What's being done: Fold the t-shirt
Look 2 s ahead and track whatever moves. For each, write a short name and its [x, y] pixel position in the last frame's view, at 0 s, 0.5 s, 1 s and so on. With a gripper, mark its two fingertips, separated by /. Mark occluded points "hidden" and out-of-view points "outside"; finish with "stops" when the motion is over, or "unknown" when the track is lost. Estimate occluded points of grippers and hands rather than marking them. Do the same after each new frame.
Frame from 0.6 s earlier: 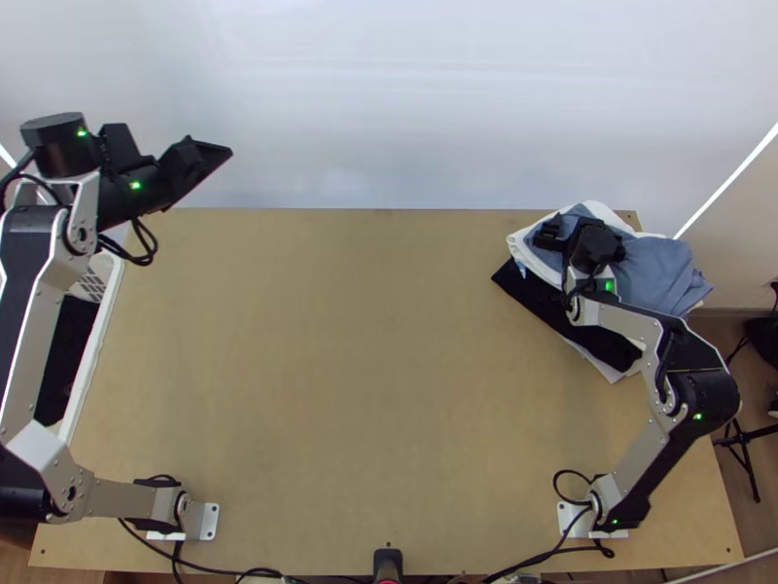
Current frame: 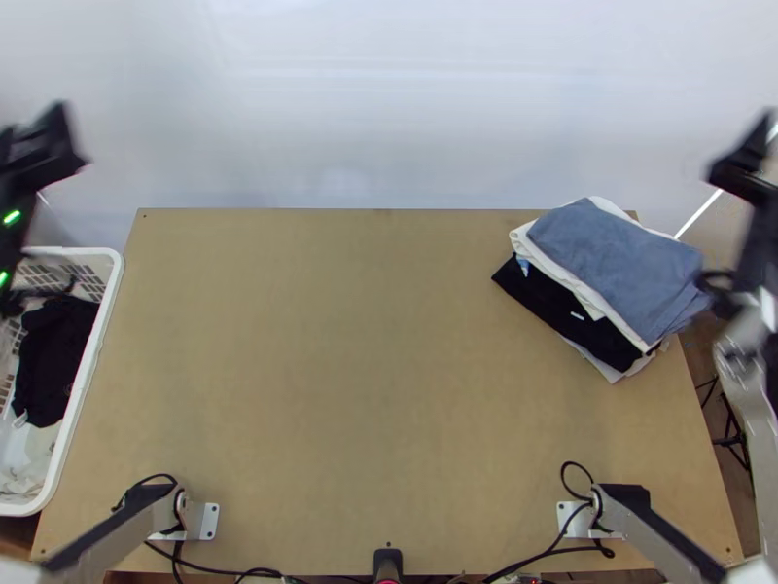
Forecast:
robot's left gripper: [19, 124]/[72, 100] outside/[9, 242] [90, 309]/[146, 302] [143, 346]/[190, 341] [138, 357]/[184, 350]
robot's right gripper: [763, 100]/outside outside [613, 327]/[673, 329] [573, 344]/[624, 344] [568, 349]/[618, 348]

